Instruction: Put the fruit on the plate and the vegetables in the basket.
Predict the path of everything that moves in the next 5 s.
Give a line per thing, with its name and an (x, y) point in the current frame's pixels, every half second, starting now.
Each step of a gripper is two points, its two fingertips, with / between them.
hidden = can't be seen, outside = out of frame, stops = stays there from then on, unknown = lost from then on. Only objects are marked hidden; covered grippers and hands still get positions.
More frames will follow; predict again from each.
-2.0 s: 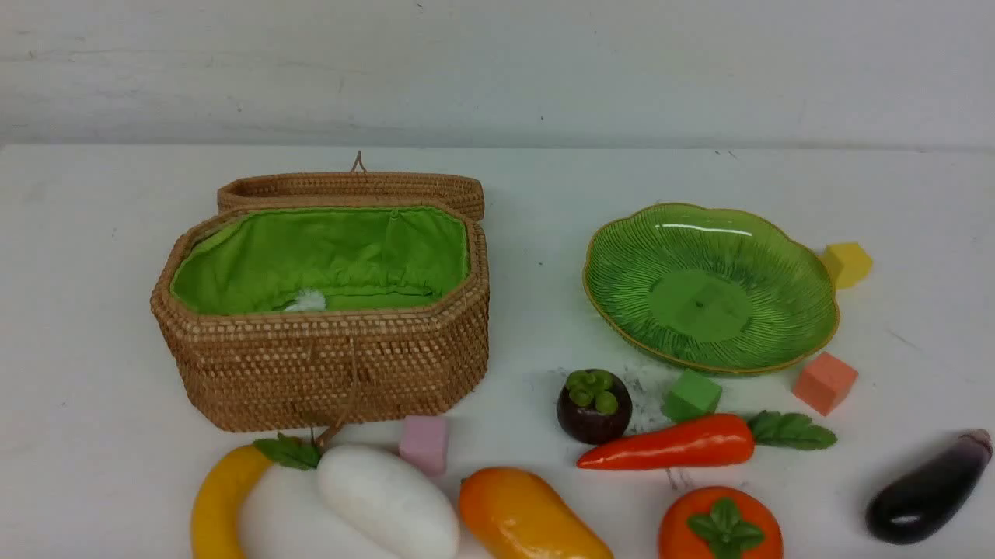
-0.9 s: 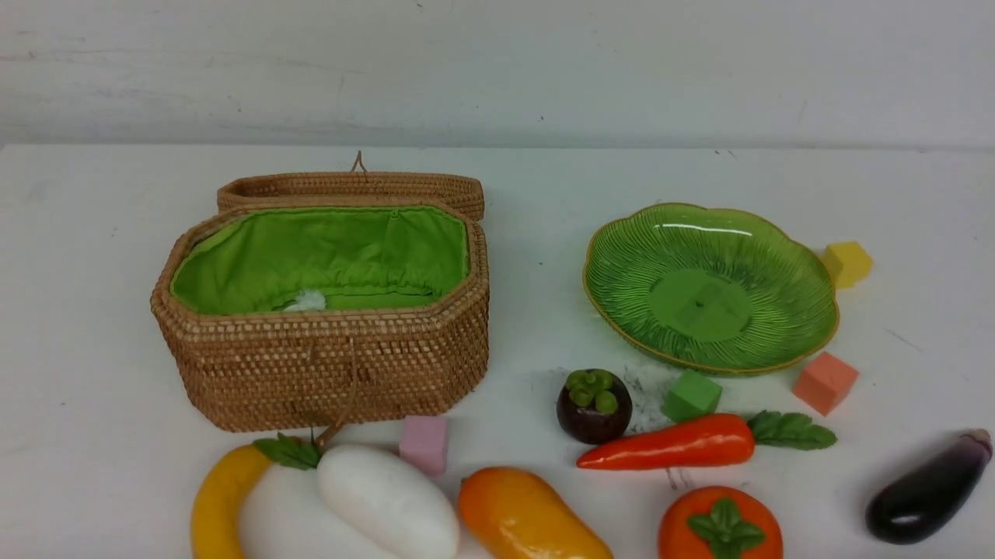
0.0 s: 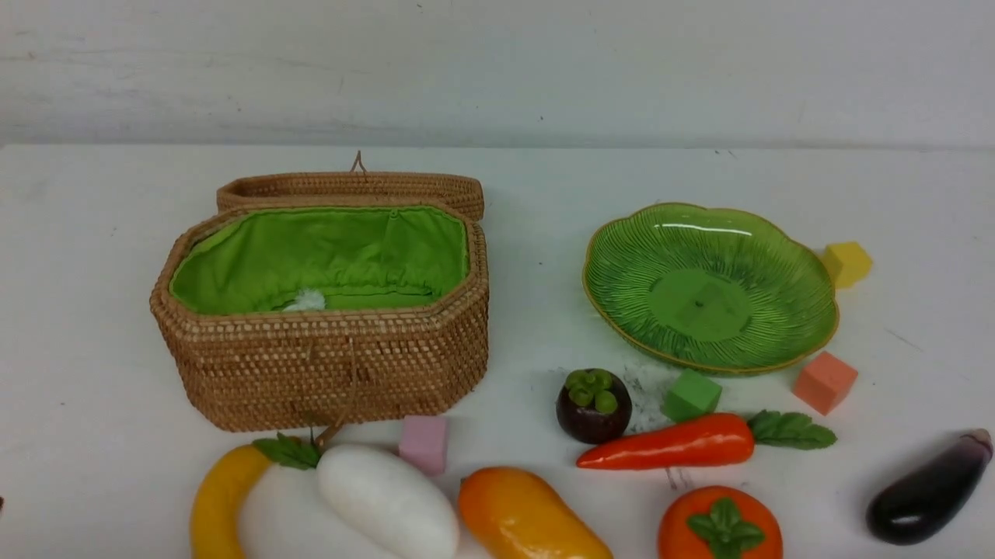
yellow banana: (222, 520) (222, 520) (222, 520) (222, 520) (222, 520) (222, 520) (208, 510) (171, 462) (225, 369) (459, 222) (620, 178)
white radish with green leaves: (381, 497) (381, 497) (381, 497) (381, 497) (381, 497) (381, 497) (381, 509) (386, 517) (385, 518) (376, 517) (376, 517)
robot's left gripper: outside outside outside outside/(12, 469) outside/(165, 535) outside outside (86, 533)/(142, 524) (194, 424)/(240, 427) (425, 231)/(460, 252) (617, 194)/(650, 207)

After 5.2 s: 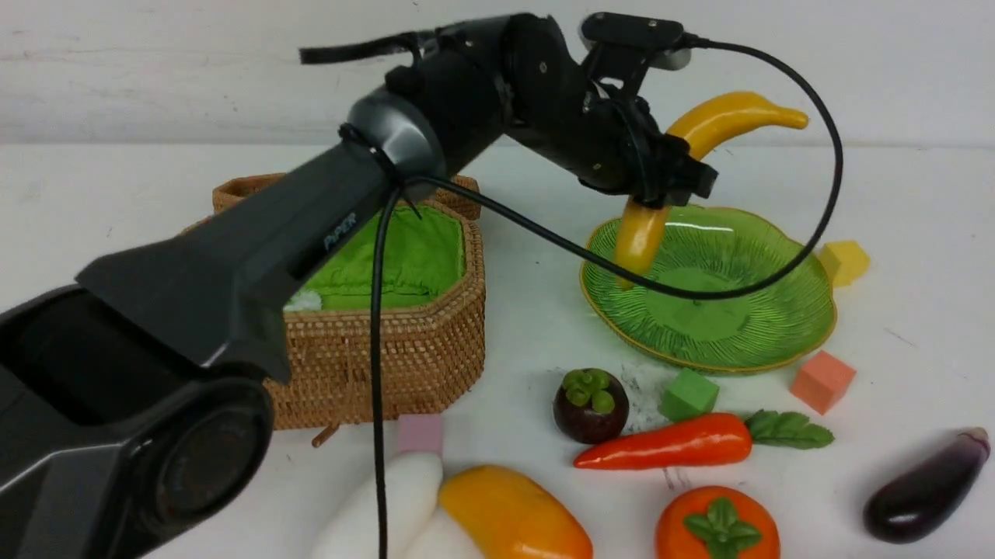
yellow banana: (684, 160) (704, 207) (708, 238) (696, 249) (683, 250) stops
white radish with green leaves: (376, 517) (376, 517) (376, 517) (376, 517) (376, 517) (374, 511) (371, 509) (335, 384) (319, 268) (333, 216) (348, 286)
robot's left gripper: (665, 186)/(698, 197) (694, 246)/(723, 261) (656, 246)/(720, 265) (561, 105)/(640, 134) (363, 288)/(436, 334) (317, 481)/(384, 509) (350, 524)/(414, 547) (327, 442)/(386, 471) (258, 118)/(308, 172) (310, 192)/(354, 237) (279, 166)/(345, 225)

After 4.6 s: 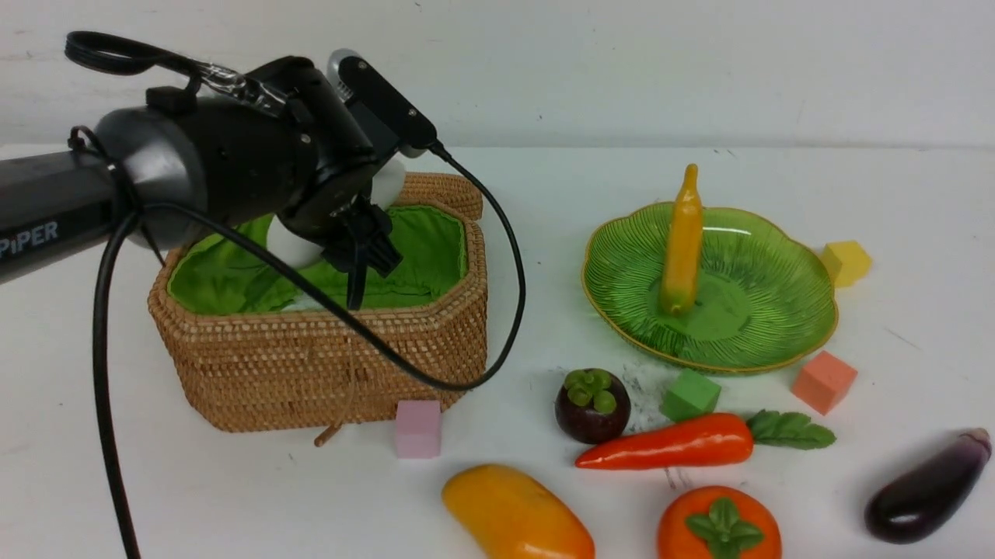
white radish with green leaves: (330, 219) (353, 303) stops
robot's left gripper: (307, 194)/(352, 237) (268, 148)/(337, 208) (74, 159)/(128, 189) outside outside outside outside outside outside outside outside

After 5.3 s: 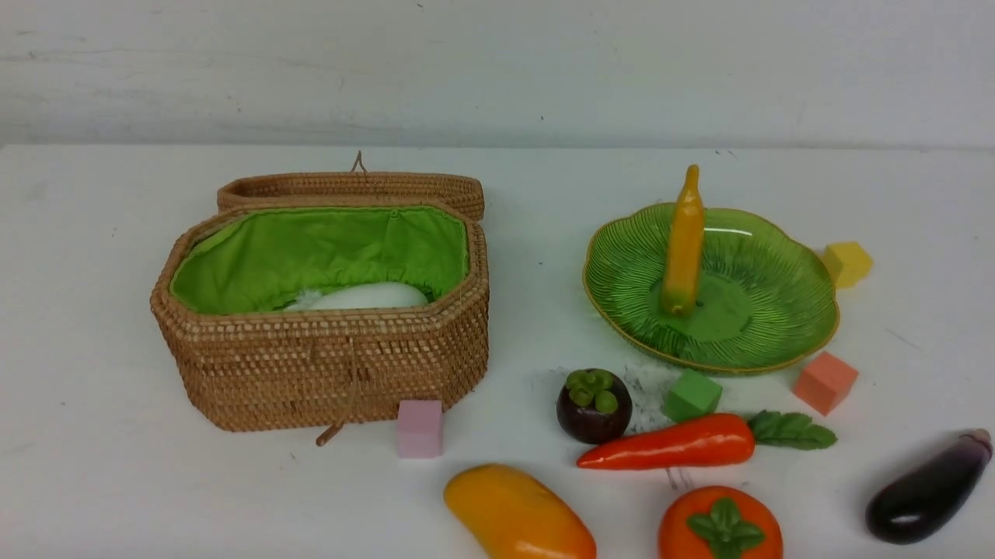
purple eggplant: (928, 491) (928, 491) (928, 491) (928, 491) (928, 491) (928, 491) (936, 465) (960, 388) (917, 249) (646, 84) (336, 140)
robot's right gripper: outside outside outside outside outside (907, 428)/outside (887, 475)/(969, 530) (888, 483)/(948, 515) (956, 214)/outside (540, 55)/(585, 57) (289, 200)/(329, 181)

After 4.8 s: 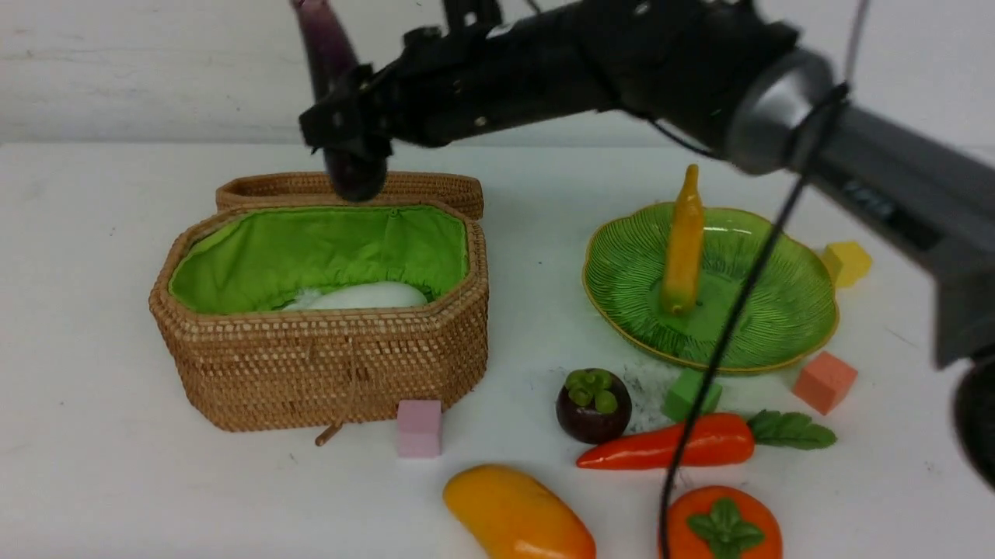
orange mango: (519, 517) (519, 517) (519, 517) (519, 517) (544, 523) (532, 354) (709, 292) (738, 293) (758, 306) (754, 300) (750, 295)
purple eggplant: (340, 102) (330, 193) hidden hidden hidden hidden hidden hidden hidden hidden hidden
robot's right gripper: (305, 131)/(348, 120) (309, 235)/(359, 207) (429, 221)/(476, 192) (484, 479)/(536, 434) (493, 554)/(540, 512) (479, 368)/(527, 331) (705, 232)/(763, 248) (694, 267)/(759, 289) (677, 201)/(734, 207) (577, 384)/(643, 364) (553, 414)/(615, 396)

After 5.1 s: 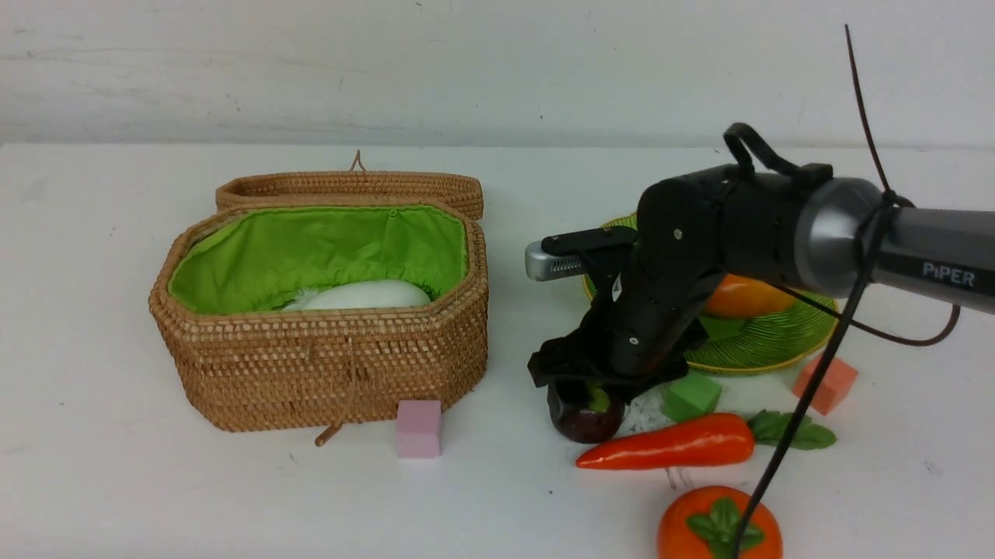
dark purple mangosteen: (588, 405) (619, 359) (651, 312) (683, 284) (706, 318) (699, 308) (693, 298) stops
orange carrot with green leaves: (703, 443) (703, 443) (703, 443) (703, 443) (703, 443) (703, 443) (703, 443) (706, 446) (654, 407) (420, 220) (337, 201)
robot's right gripper: (553, 415)/(614, 396) (553, 394)/(610, 377) (632, 239)/(696, 236) (650, 276)/(710, 275) (700, 199)/(777, 188) (694, 246)/(766, 235) (702, 444)/(686, 374) (655, 483)/(644, 424) (613, 428)/(611, 399) (351, 92)/(367, 61) (292, 218)/(312, 189)

